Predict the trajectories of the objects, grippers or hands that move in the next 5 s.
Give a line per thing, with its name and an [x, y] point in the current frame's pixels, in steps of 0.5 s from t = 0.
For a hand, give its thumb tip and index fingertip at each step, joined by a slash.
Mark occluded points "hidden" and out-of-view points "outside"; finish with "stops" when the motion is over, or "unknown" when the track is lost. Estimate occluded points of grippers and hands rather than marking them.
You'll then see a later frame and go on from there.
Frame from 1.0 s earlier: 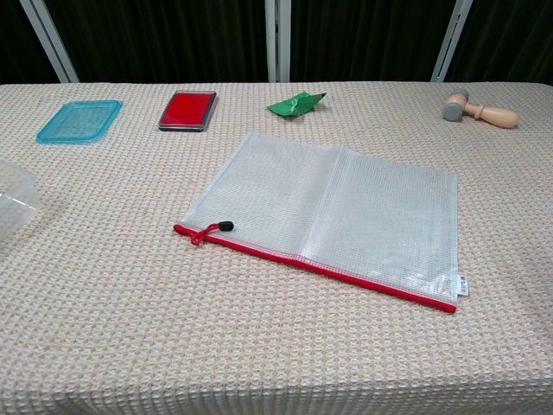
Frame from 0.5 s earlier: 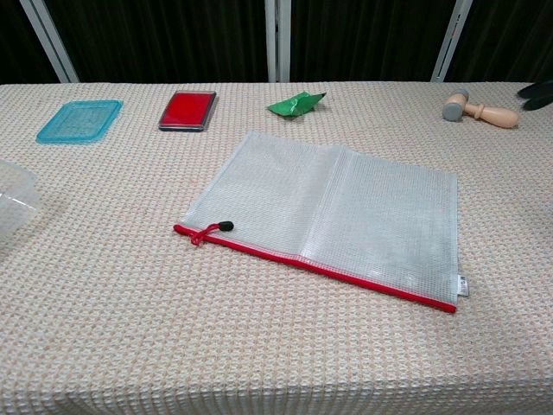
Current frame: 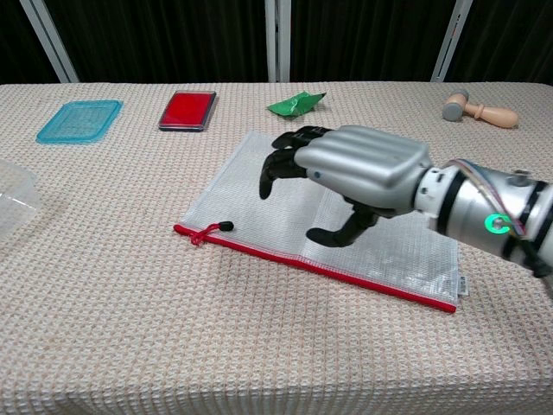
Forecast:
mesh pouch with red zipper: [335, 212] [335, 212] [335, 212] [335, 212] [338, 209] [347, 207] [353, 204] [352, 204] [351, 204] [344, 201] [338, 191]
left robot hand: outside outside outside outside outside [118, 149]/[166, 80] [167, 159]/[207, 112] [190, 160]/[223, 128] [203, 156]/[222, 135] [204, 145]/[207, 131] [195, 133]/[194, 117]
right robot hand: [308, 233]/[264, 196] [235, 230]/[210, 214] [220, 234]/[206, 226] [211, 223]/[203, 220] [210, 173]/[204, 172] [210, 115]/[202, 116] [200, 91]/[191, 94] [202, 83]/[191, 86] [203, 82]/[192, 85] [213, 95]/[204, 98] [244, 119]/[235, 120]

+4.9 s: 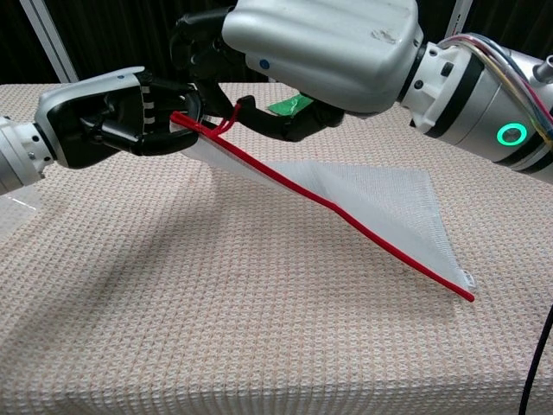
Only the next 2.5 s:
mesh pouch with red zipper: [340, 193] [329, 186] [320, 177] [278, 155] [260, 146] [283, 187]
left robot hand: [196, 136]/[195, 120] [189, 124]/[190, 105] [181, 112]/[181, 93] [143, 96]/[135, 79] [123, 100]/[115, 82] [114, 152]/[131, 106]
right robot hand: [238, 113]/[228, 115] [270, 140]/[260, 141] [290, 152]/[281, 153] [373, 190]/[364, 191] [474, 220]/[465, 218] [523, 244]/[468, 153]

